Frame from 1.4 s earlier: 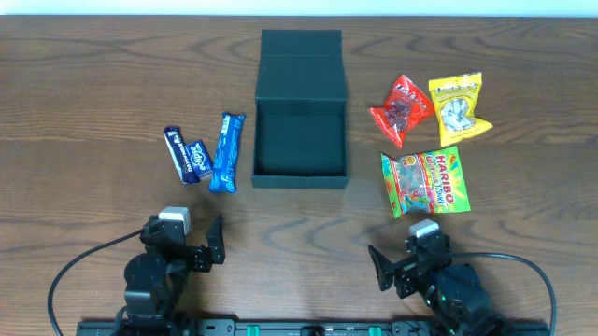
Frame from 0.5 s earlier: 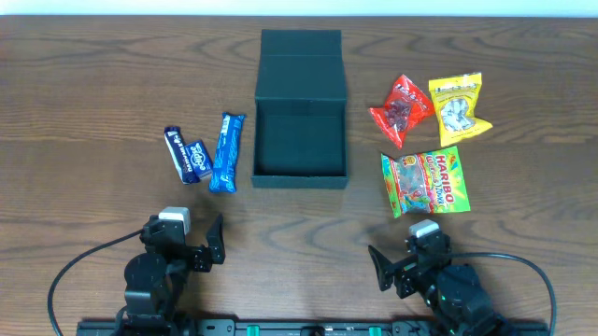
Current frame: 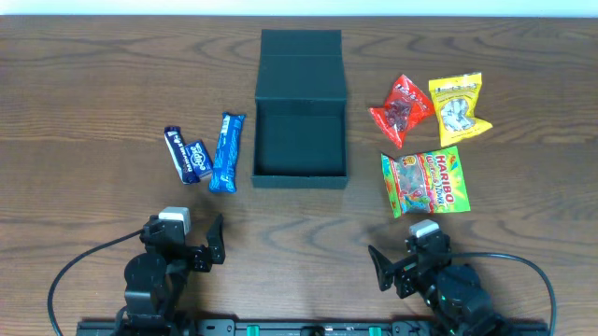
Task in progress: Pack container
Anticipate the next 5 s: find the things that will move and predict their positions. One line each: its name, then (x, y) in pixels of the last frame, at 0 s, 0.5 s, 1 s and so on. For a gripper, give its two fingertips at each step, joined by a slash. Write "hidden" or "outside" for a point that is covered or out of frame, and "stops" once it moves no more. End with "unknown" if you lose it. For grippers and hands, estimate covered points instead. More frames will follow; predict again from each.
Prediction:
green Haribo gummy bag: (426, 182) (426, 182) (426, 182) (426, 182) (426, 182) (426, 182) (423, 179) (417, 185) (410, 176) (375, 147) (295, 138)
right gripper: (370, 246)/(432, 224) (373, 234)/(414, 221) (375, 221)/(396, 218) (382, 206)/(396, 218) (390, 190)/(408, 222) (398, 174)/(420, 225) (404, 172)/(421, 212) (406, 186)/(416, 204) (401, 189)/(409, 192) (368, 171)/(375, 168) (301, 157)/(307, 150)

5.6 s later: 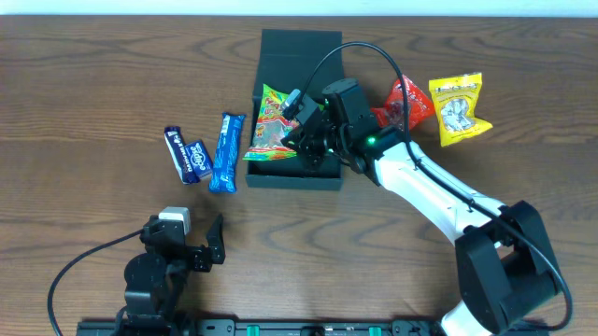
dark green box with hinged lid: (297, 111) (296, 112) (299, 113) (305, 115) (310, 116) stops
green Haribo gummy bag: (282, 126) (288, 140) (293, 147) (298, 149) (304, 152) (308, 153) stops
left gripper: (153, 217)/(221, 215) (153, 217)/(221, 215) (153, 217)/(221, 215) (153, 217)/(221, 215) (153, 217)/(221, 215) (153, 217)/(221, 215) (153, 217)/(221, 215) (156, 217)/(225, 216) (193, 211)/(234, 212) (178, 180)/(224, 181) (187, 138)/(228, 138)
right gripper: (283, 143)/(289, 137) (275, 150)/(282, 145) (289, 157)/(297, 152) (318, 163)/(327, 159) (347, 170)/(357, 167) (352, 161)/(361, 158) (376, 164)/(379, 147) (395, 204)/(395, 181) (399, 218)/(397, 192) (394, 206)/(387, 178) (393, 204)/(386, 176)

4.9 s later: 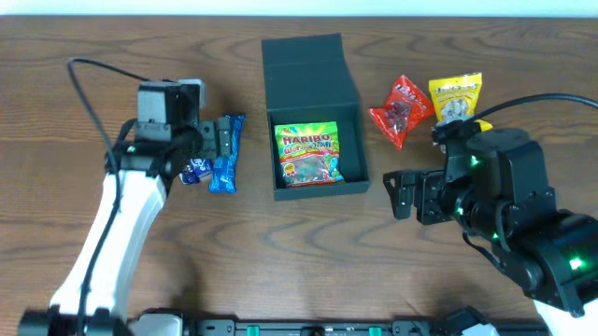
long blue cookie pack: (227, 153) (227, 153) (227, 153) (226, 154) (255, 139) (303, 113) (321, 127) (339, 140) (350, 148) (351, 148) hidden
left gripper: (183, 136)/(225, 136) (202, 144)/(241, 145) (212, 149)/(246, 151) (215, 149)/(241, 152) (243, 137)/(266, 140) (288, 116)/(312, 121) (312, 121)/(338, 129) (335, 127)/(363, 136) (347, 143)/(368, 150) (345, 167)/(356, 170) (346, 174)/(356, 176)
right gripper: (393, 204)/(386, 176) (393, 203)/(385, 176) (392, 203)/(385, 175) (392, 203)/(385, 175) (403, 199)/(424, 176) (421, 193)/(489, 176) (421, 199)/(487, 182) (420, 204)/(486, 187) stops

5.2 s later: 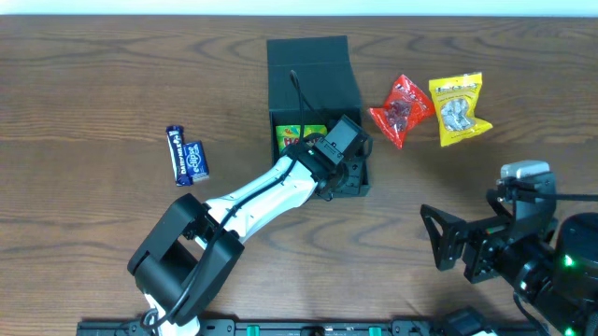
red candy bag: (402, 110) (402, 110) (402, 110) (402, 110) (402, 110) (397, 112) (396, 66) (371, 76) (336, 112) (306, 144) (306, 142)
left gripper: (346, 175)/(356, 177) (333, 158)/(343, 162) (250, 129)/(261, 131) (235, 149)/(245, 151) (231, 163)/(241, 165) (230, 163)/(240, 165) (230, 161)/(240, 163) (228, 161)/(239, 163) stops
right gripper: (423, 207)/(489, 192) (425, 198)/(484, 182) (406, 175)/(410, 143) (382, 131)/(401, 119) (376, 111)/(412, 133) (384, 110)/(403, 123) (391, 67)/(398, 80) (371, 77)/(378, 87) (341, 111)/(352, 118) (315, 139)/(331, 142) (319, 122)/(346, 130)

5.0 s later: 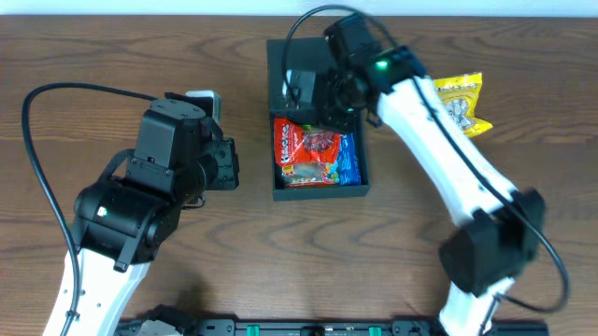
yellow candy bag: (458, 109) (458, 109) (458, 109) (456, 109) (455, 109) (452, 102) (416, 87) (336, 117) (306, 147) (305, 163) (305, 166)
left gripper: (224, 163)/(235, 165) (224, 163)/(235, 165) (224, 163)/(235, 165) (224, 163)/(235, 165) (224, 163)/(235, 165) (224, 163)/(235, 165) (224, 163)/(234, 165) (211, 169)/(221, 170) (195, 181)/(205, 182) stops
right gripper: (320, 121)/(347, 129) (379, 77)/(398, 98) (446, 73)/(476, 82) (442, 90)/(473, 99) (440, 104)/(469, 111) (441, 99)/(459, 105) (416, 87)/(431, 97) (345, 117)/(357, 129) (312, 143)/(321, 152) (306, 159)/(317, 166) (305, 165)/(320, 170)

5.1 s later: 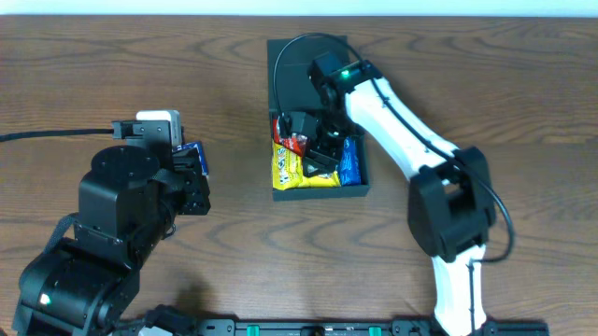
left gripper: (194, 185)/(205, 187) (194, 185)/(205, 187) (194, 185)/(205, 187) (194, 187)/(205, 189) (194, 188)/(205, 189) (194, 188)/(205, 189) (194, 187)/(204, 189) (193, 183)/(203, 185) (195, 165)/(206, 167) (186, 134)/(199, 136) (145, 118)/(158, 118)
right gripper: (305, 165)/(321, 171) (300, 146)/(329, 155) (286, 163)/(307, 166) (283, 165)/(302, 167) (285, 171)/(303, 172) (287, 181)/(306, 183) (287, 179)/(307, 183) (287, 144)/(307, 149) (314, 95)/(331, 102) (352, 92)/(364, 99) (349, 113)/(361, 129)

